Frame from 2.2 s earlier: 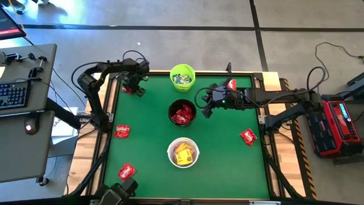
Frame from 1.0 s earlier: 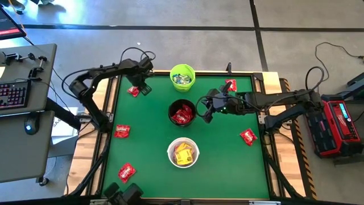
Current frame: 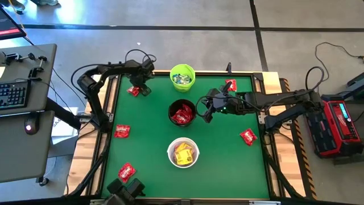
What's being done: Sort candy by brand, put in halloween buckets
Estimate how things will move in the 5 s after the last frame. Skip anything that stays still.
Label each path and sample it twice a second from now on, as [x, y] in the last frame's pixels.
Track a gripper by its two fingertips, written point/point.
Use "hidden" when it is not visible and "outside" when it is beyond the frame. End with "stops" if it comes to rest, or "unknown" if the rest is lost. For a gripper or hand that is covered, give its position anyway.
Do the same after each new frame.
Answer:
red candy packet: [134, 91] [135, 91] [146, 97] [166, 107] [178, 113] [182, 116] stops
robot's left gripper: [137, 87]/[140, 90] [139, 89]/[139, 89] [150, 93]/[150, 93] [169, 109]/[169, 109] [185, 111]/[185, 111] [186, 111]/[186, 112] [186, 110]/[186, 115] [177, 114]/[178, 120] [151, 139]/[153, 145] [129, 161]/[132, 168] [133, 168]/[136, 176]
robot's right gripper: [202, 101]/[202, 101] [202, 101]/[202, 101] [202, 101]/[202, 101] [204, 97]/[204, 97] [216, 90]/[216, 90] [217, 92]/[217, 92] [218, 91]/[218, 91] [217, 95]/[217, 95] [214, 100]/[214, 100] [213, 105]/[213, 105] [213, 108]/[213, 108]

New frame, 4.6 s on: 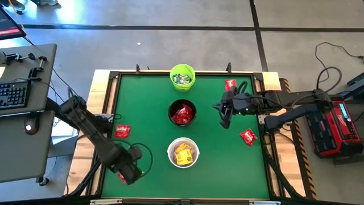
red candy packet: [126, 172] hidden hidden hidden [131, 169] hidden hidden [184, 114] stops
robot's left gripper: [126, 163]/[130, 169] [132, 167]/[136, 175] [127, 172]/[130, 179] [128, 175]/[128, 177] [130, 171]/[130, 171] [155, 140]/[155, 140] [176, 107]/[176, 107] [185, 111]/[185, 111] [186, 112]/[186, 112] [187, 107]/[189, 111] [189, 101]/[192, 106]
robot's right gripper: [213, 106]/[213, 106] [213, 108]/[213, 108] [213, 108]/[213, 108] [213, 108]/[213, 108] [213, 107]/[213, 107] [211, 110]/[211, 110] [213, 104]/[213, 104] [217, 96]/[217, 96] [218, 95]/[218, 95] [219, 94]/[219, 94] [223, 88]/[228, 85]

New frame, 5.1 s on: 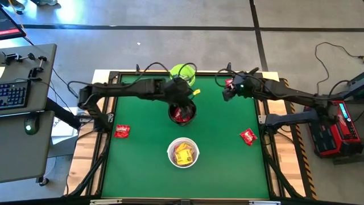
red candy packet: [230, 85] [230, 85] [230, 85] hidden hidden hidden [210, 94] [188, 105] [176, 110] hidden hidden
robot's left gripper: [191, 101]/[193, 105] [187, 98]/[188, 101] [167, 92]/[168, 94] [156, 88]/[157, 90] [156, 89]/[157, 91] [155, 87]/[155, 89] [154, 94]/[154, 94] [149, 95]/[149, 95] stops
robot's right gripper: [225, 88]/[231, 85] [226, 89]/[235, 87] [225, 88]/[234, 86] [227, 89]/[234, 88] [233, 87]/[233, 87] [229, 88]/[229, 88] [212, 103]/[212, 103] [194, 112]/[194, 112] [180, 118]/[180, 118] [182, 113]/[182, 113] [181, 115]/[184, 113]

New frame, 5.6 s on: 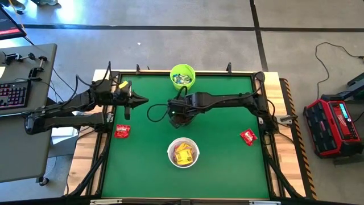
robot's left gripper: [148, 100]/[148, 100] [148, 102]/[148, 102] [148, 100]/[148, 100] [148, 100]/[148, 100] [147, 102]/[147, 102] [145, 111]/[145, 111] [136, 121]/[136, 121] [131, 122]/[132, 124] [128, 123]/[129, 129] [125, 125]/[126, 131] [124, 126]/[126, 131]
robot's right gripper: [182, 114]/[182, 114] [181, 102]/[181, 102] [176, 97]/[176, 97] [173, 101]/[173, 101] [192, 101]/[192, 101] [200, 104]/[200, 104] stops

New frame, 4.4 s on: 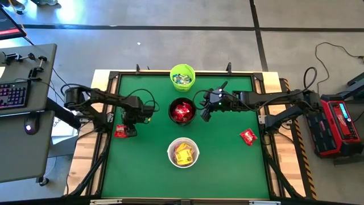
red candy packet: [122, 131] [121, 131] [122, 133] [134, 128] [154, 120] [170, 117] [183, 115] stops
robot's left gripper: [125, 126]/[126, 132] [125, 125]/[126, 131] [124, 130]/[124, 131] [132, 126]/[132, 126] [164, 106]/[164, 106] [183, 102]/[183, 102] [184, 108]/[184, 111] [185, 113]/[185, 115] [178, 112]/[178, 112] [174, 110]/[174, 110] [178, 111]/[178, 111]
robot's right gripper: [200, 103]/[200, 103] [200, 103]/[200, 103] [200, 103]/[200, 103] [200, 103]/[200, 103] [201, 101]/[201, 101] [208, 94]/[208, 94] [210, 94]/[210, 94] [209, 94]/[209, 94] [210, 94]/[210, 94] [211, 94]/[211, 94] [219, 106]/[219, 106]

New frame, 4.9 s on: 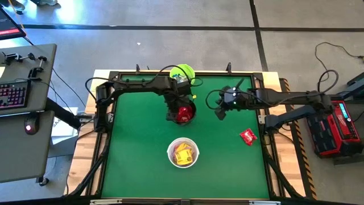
red candy packet: [248, 137] [248, 137] [248, 137] [248, 137] [242, 135] [225, 127] [196, 115] [184, 113] stops
robot's left gripper: [176, 112]/[176, 112] [186, 103]/[186, 103] [187, 95]/[187, 95] [174, 97]/[174, 97] [172, 98]/[172, 98] [169, 91]/[169, 91] [169, 88]/[169, 88] [160, 84]/[160, 84] [159, 84]/[159, 84] [160, 89]/[160, 89] [156, 92]/[156, 92]
robot's right gripper: [215, 101]/[215, 101] [234, 122]/[235, 120] [242, 133]/[246, 129] [242, 137]/[245, 133] [241, 135]/[241, 134] [222, 122]/[222, 122] [192, 104]/[192, 104] [186, 107]/[186, 107] [180, 109]/[183, 105] [184, 112]/[184, 112] [181, 105]/[181, 105]

